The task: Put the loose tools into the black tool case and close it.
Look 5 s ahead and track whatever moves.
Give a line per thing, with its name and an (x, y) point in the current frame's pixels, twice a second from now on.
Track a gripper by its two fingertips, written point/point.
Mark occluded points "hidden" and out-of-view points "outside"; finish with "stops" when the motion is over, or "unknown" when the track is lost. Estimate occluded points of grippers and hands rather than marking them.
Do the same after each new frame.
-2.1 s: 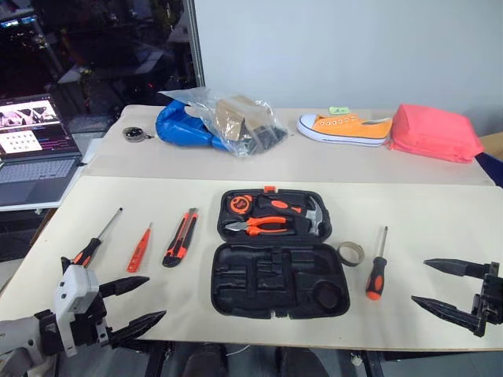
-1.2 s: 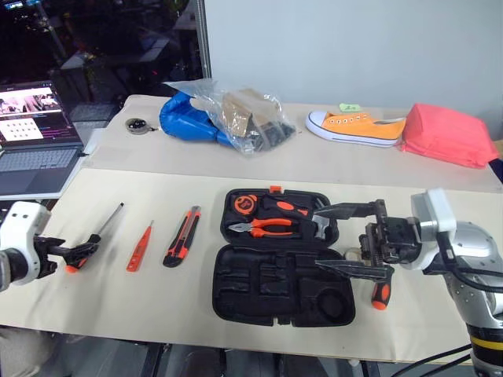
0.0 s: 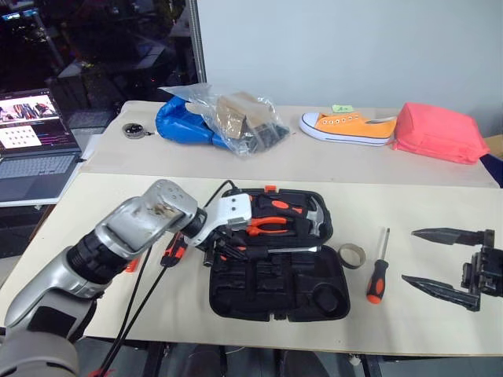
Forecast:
black and orange Phillips screwdriver: (381, 269) (383, 270) (384, 270) (386, 271) (386, 271) (386, 271) (394, 263) (401, 235) (296, 249) (288, 265) (290, 265)
left gripper: (246, 244)/(248, 258) (250, 245)/(253, 257) (255, 245)/(259, 253) (261, 244)/(265, 250) (259, 239)/(263, 249) (262, 219)/(267, 246) (273, 220)/(273, 263) (252, 217)/(258, 260) (195, 248)/(200, 291) (186, 245)/(191, 291) (189, 246)/(193, 291)
right gripper: (411, 232)/(402, 276) (400, 229)/(393, 275) (390, 228)/(386, 275) (380, 228)/(378, 276) (389, 235)/(383, 278) (410, 261)/(385, 277) (387, 272)/(379, 274) (406, 241)/(398, 247) (303, 245)/(299, 252) (296, 263)/(292, 269) (296, 262)/(293, 269)

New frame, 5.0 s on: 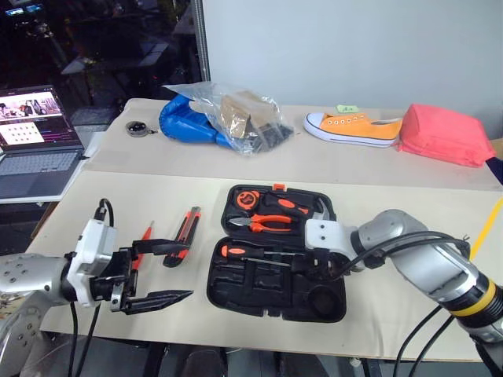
orange voltage tester pen: (141, 248) (141, 248) (141, 248) (141, 248) (141, 248) (144, 247) (213, 226) (254, 263) (250, 270) stops
left gripper: (189, 246)/(193, 291) (193, 246)/(196, 291) (178, 249)/(181, 282) (159, 253)/(162, 271) (139, 257)/(143, 260) (141, 255)/(145, 258) (194, 229)/(198, 240) (237, 256)/(237, 267) (236, 264)/(235, 274) (242, 261)/(242, 269) (253, 255)/(253, 260)
right gripper: (296, 262)/(293, 269) (286, 246)/(281, 255) (295, 238)/(291, 255) (302, 225)/(299, 259) (309, 213)/(307, 264) (310, 221)/(307, 269) (330, 239)/(328, 287) (370, 251)/(368, 302) (369, 246)/(371, 299) (365, 246)/(368, 299) (363, 248)/(366, 300)

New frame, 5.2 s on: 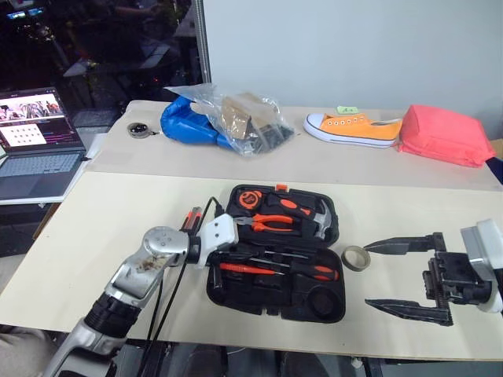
left gripper: (258, 252)/(257, 256) (254, 260)/(253, 264) (251, 262)/(250, 265) (245, 262)/(244, 266) (240, 260)/(237, 265) (239, 270)/(242, 275) (239, 259)/(242, 263) (239, 264)/(243, 268) (239, 260)/(243, 264) (246, 260)/(248, 263) (243, 272)/(246, 277)
right gripper: (362, 248)/(365, 301) (362, 251)/(364, 305) (362, 251)/(364, 304) (362, 251)/(363, 304) (362, 251)/(362, 304) (360, 254)/(362, 306) (357, 256)/(360, 308) (356, 257)/(358, 309) (356, 257)/(358, 309) (352, 255)/(354, 307) (353, 256)/(354, 306)

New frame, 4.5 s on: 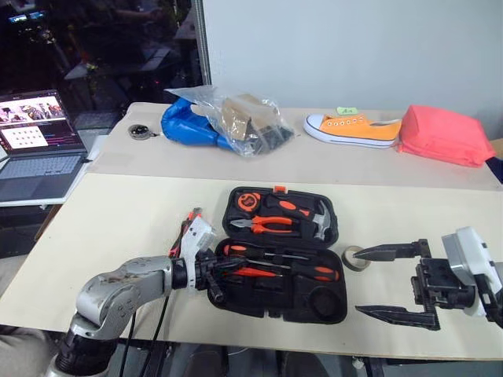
orange and black utility knife: (183, 237) (183, 237) (183, 237) (183, 237) (183, 237) (186, 237) (205, 229) (253, 275) (263, 289) (262, 292) (262, 295)
left gripper: (246, 260)/(248, 263) (243, 272)/(246, 277) (248, 265)/(250, 270) (252, 261)/(253, 265) (245, 242)/(247, 246) (211, 230)/(209, 238) (201, 228)/(209, 240) (238, 271)/(240, 286) (249, 285)/(250, 298) (253, 287)/(254, 297) (256, 290)/(258, 296)
right gripper: (352, 255)/(354, 307) (353, 256)/(354, 306) (352, 258)/(354, 308) (352, 258)/(354, 309) (351, 258)/(352, 309) (345, 250)/(346, 300) (351, 250)/(352, 298) (371, 249)/(370, 299) (373, 251)/(374, 301) (370, 254)/(375, 305) (368, 256)/(375, 309)

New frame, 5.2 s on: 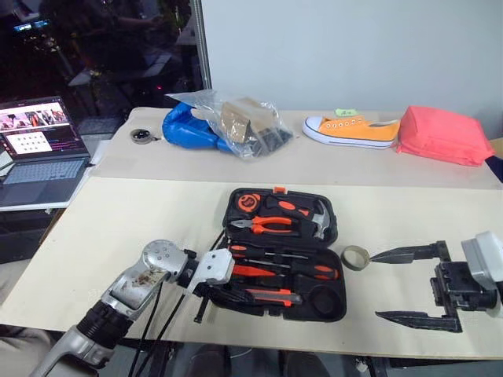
black and orange flathead screwdriver: (265, 252) (265, 252) (265, 252) (265, 252) (265, 252) (265, 252) (265, 252) (265, 252) (265, 252) (263, 248) (258, 237)
black and orange Phillips screwdriver: (292, 267) (292, 267) (292, 267) (292, 267) (292, 267) (292, 267) (292, 267) (292, 267) (292, 267) (290, 262) (285, 251)
orange voltage tester pen: (251, 271) (251, 271) (251, 271) (251, 271) (251, 271) (251, 271) (251, 271) (251, 271) (251, 271) (249, 266) (244, 254)
orange and black utility knife: (262, 296) (263, 296) (263, 296) (263, 296) (263, 296) (263, 296) (263, 296) (263, 296) (263, 296) (261, 291) (255, 277)
roll of tape: (357, 258) (357, 258) (357, 258) (360, 260) (345, 277) (329, 297) (329, 304) (328, 302) (328, 302) (325, 296) (317, 282)
black tool case: (279, 254) (279, 254) (279, 254) (279, 254) (279, 254) (279, 254) (279, 254) (279, 254) (279, 254) (277, 246) (273, 230)
left gripper: (252, 295)/(255, 301) (250, 262)/(246, 273) (254, 231)/(254, 270) (247, 237)/(250, 276) (238, 253)/(241, 293) (231, 269)/(229, 314) (229, 250)/(231, 289) (227, 203)/(236, 216) (235, 203)/(232, 208) (232, 201)/(230, 207) (223, 190)/(221, 196)
right gripper: (369, 259)/(375, 313) (382, 248)/(371, 289) (364, 256)/(357, 282) (361, 262)/(356, 277) (340, 284)/(335, 291) (327, 304)/(321, 313) (329, 293)/(323, 302) (329, 223)/(322, 233) (337, 221)/(335, 225) (330, 220)/(329, 224) (328, 209)/(327, 214)

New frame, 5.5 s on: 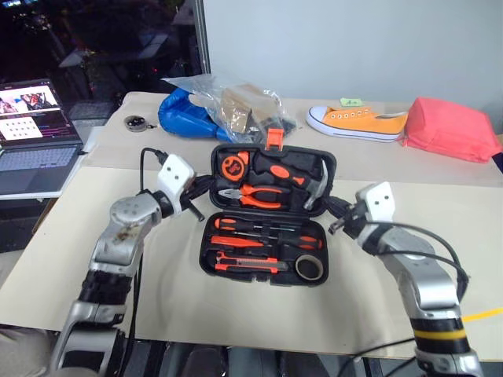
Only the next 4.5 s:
black tool case: (268, 214) (266, 232) (262, 249) (259, 238) (252, 225) (249, 219) stops
left gripper: (215, 178)/(212, 185) (198, 213)/(198, 225) (179, 247)/(182, 265) (210, 254)/(210, 297) (216, 246)/(221, 287) (220, 238)/(232, 272) (221, 239)/(232, 274) stops
right gripper: (326, 198)/(325, 203) (339, 244)/(337, 249) (354, 293)/(353, 297) (307, 254)/(304, 259) (293, 237)/(283, 247) (281, 232)/(261, 251) (281, 232)/(265, 247) (278, 237)/(262, 251) (277, 242)/(257, 258) (271, 243)/(258, 252)

